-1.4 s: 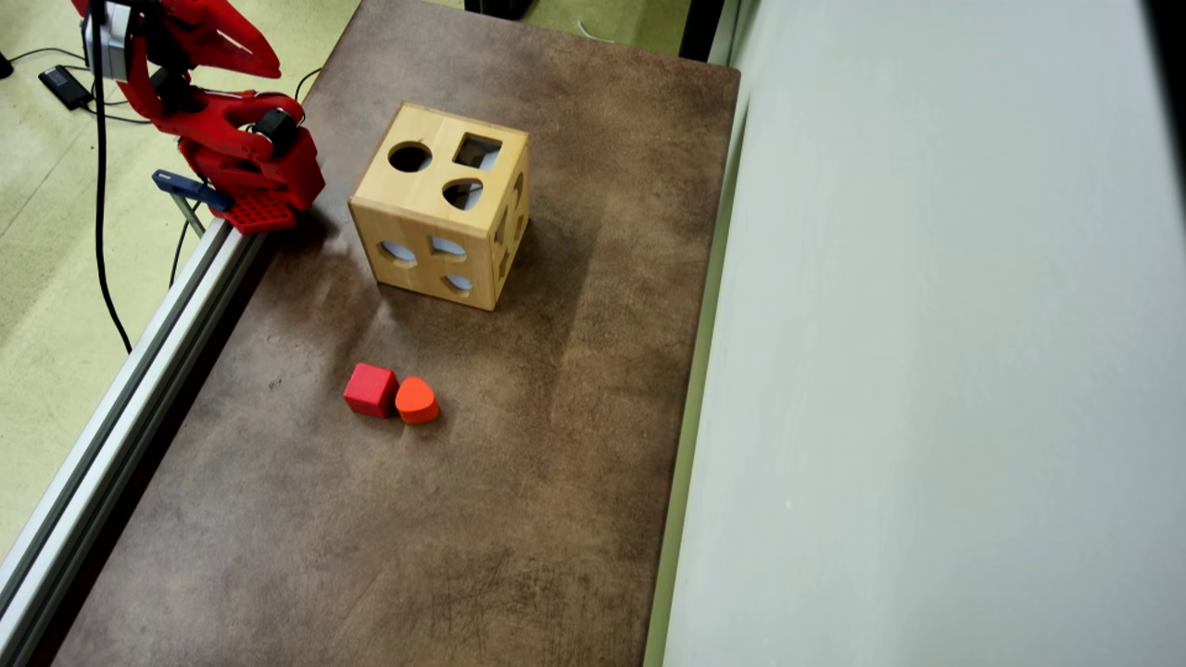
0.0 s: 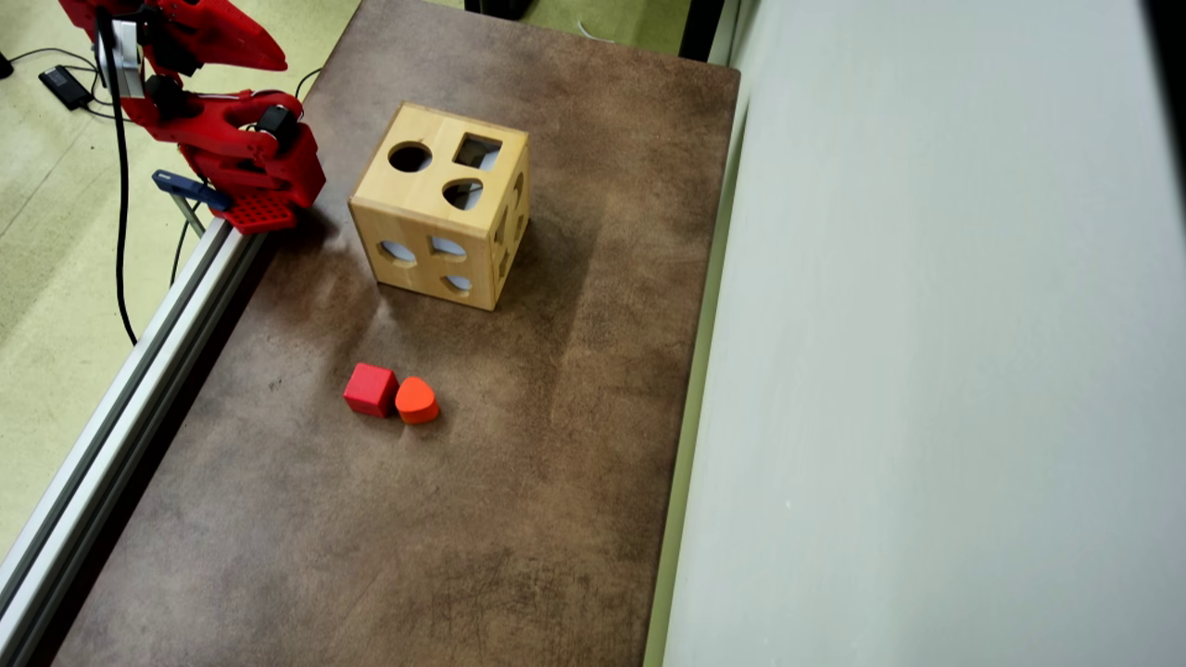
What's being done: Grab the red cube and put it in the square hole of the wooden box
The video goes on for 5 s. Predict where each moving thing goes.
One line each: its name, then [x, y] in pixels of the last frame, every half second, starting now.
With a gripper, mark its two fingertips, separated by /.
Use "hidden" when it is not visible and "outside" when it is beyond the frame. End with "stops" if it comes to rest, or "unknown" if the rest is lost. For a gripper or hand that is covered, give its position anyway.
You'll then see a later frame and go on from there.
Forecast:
gripper: [296, 75]/[296, 74] [344, 60]/[345, 59] [325, 243]/[326, 243] [352, 329]/[354, 329] [368, 349]/[370, 348] [357, 360]/[358, 360] [337, 363]/[338, 364] [341, 362]/[341, 363] [338, 359]/[338, 361] [313, 353]/[307, 399] [334, 358]/[316, 404]

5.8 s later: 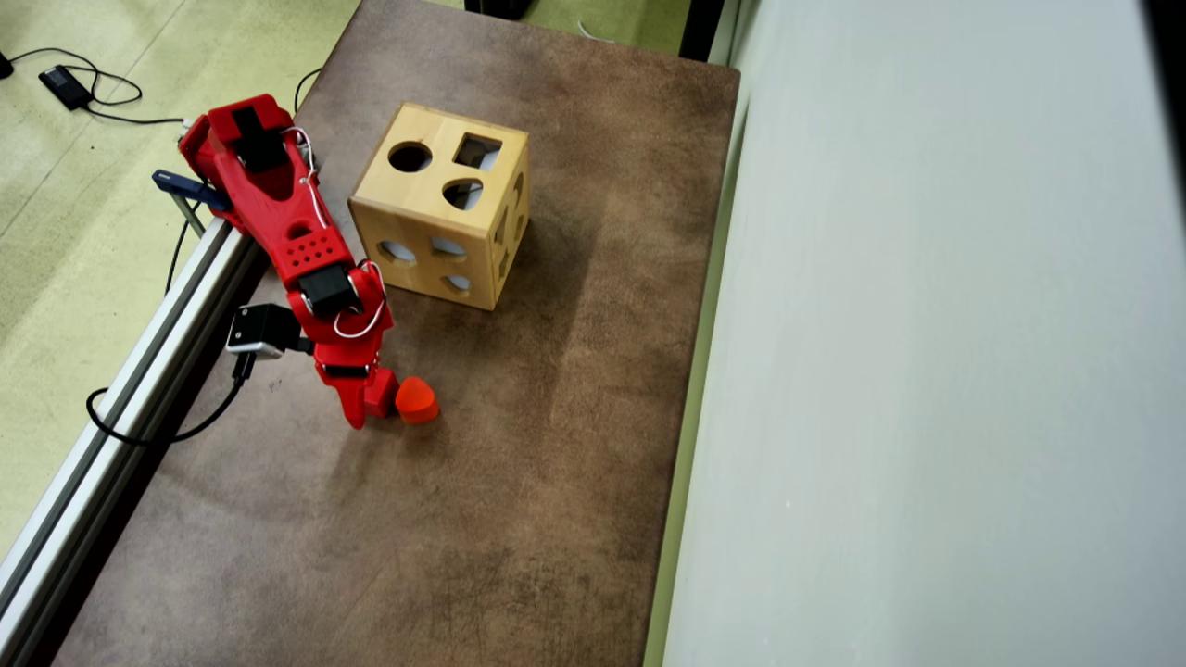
red cube: [371, 391] [371, 391] [371, 391] [371, 391] [371, 391] [371, 391] [372, 392] [374, 390] [373, 382] [373, 374] [370, 333]
gripper: [364, 358]/[351, 405] [364, 358]/[351, 403] [376, 352]/[364, 398] [372, 345]/[360, 390] [363, 346]/[351, 390] [357, 347]/[343, 392] [369, 349]/[357, 395] [370, 349]/[359, 393] [370, 349]/[360, 390] [370, 349]/[364, 373] [353, 310]/[347, 336]

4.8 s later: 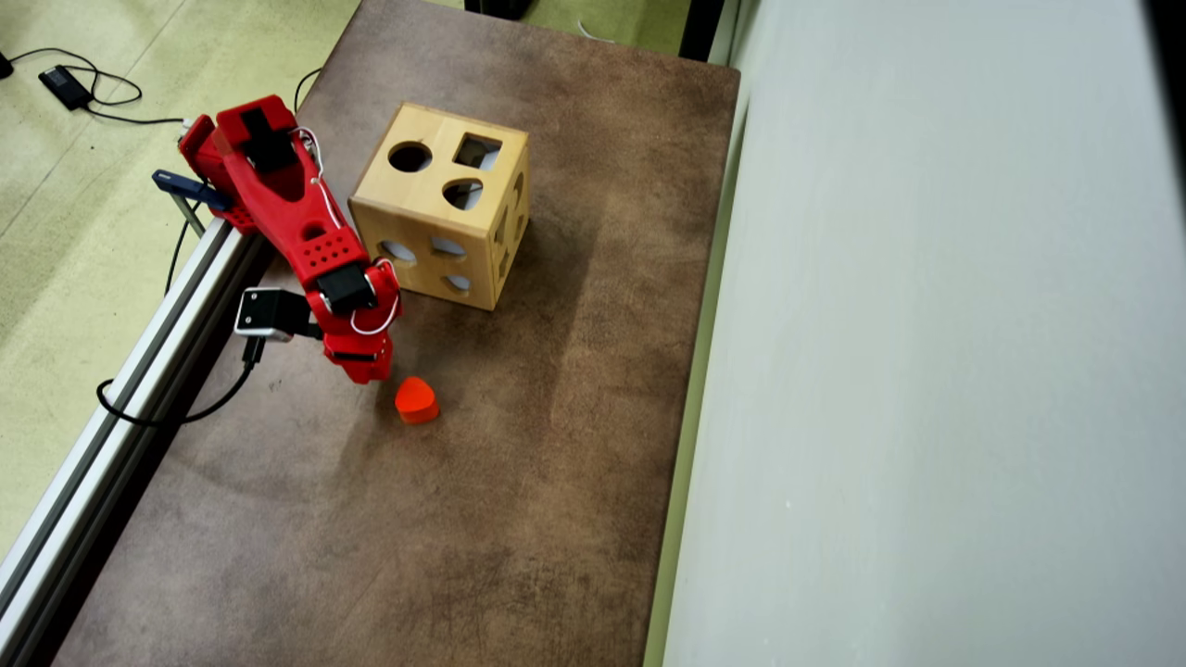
red cube: [369, 359] [373, 293] [474, 163] [489, 117] [482, 131] [475, 137] [472, 135] [469, 141] stops
gripper: [362, 329]/[355, 354] [366, 276]/[360, 301] [455, 161]/[467, 177] [468, 127]/[494, 127] [452, 145]/[480, 141] [454, 136]/[480, 139] [443, 141]/[470, 147] stops

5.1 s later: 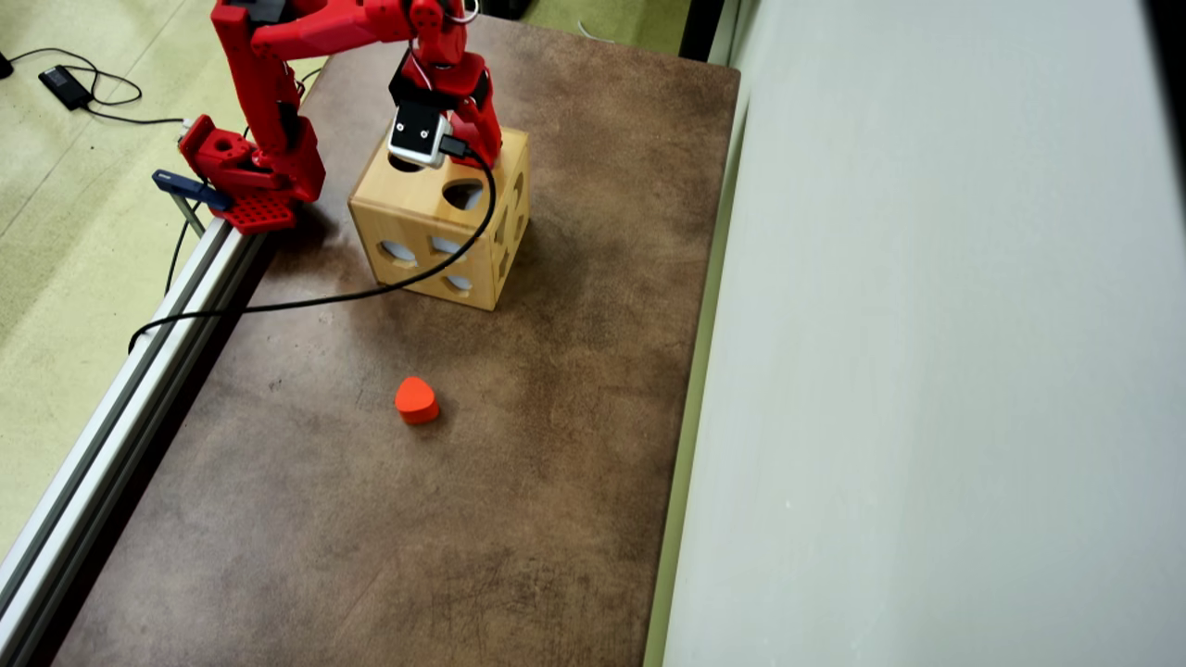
gripper: [450, 149]/[475, 157] [449, 153]/[474, 162] [445, 149]/[491, 166] [402, 64]/[439, 54] [320, 6]/outside [279, 32]/outside [282, 54]/[276, 11] [292, 75]/[291, 45] [289, 74]/[289, 72] stops

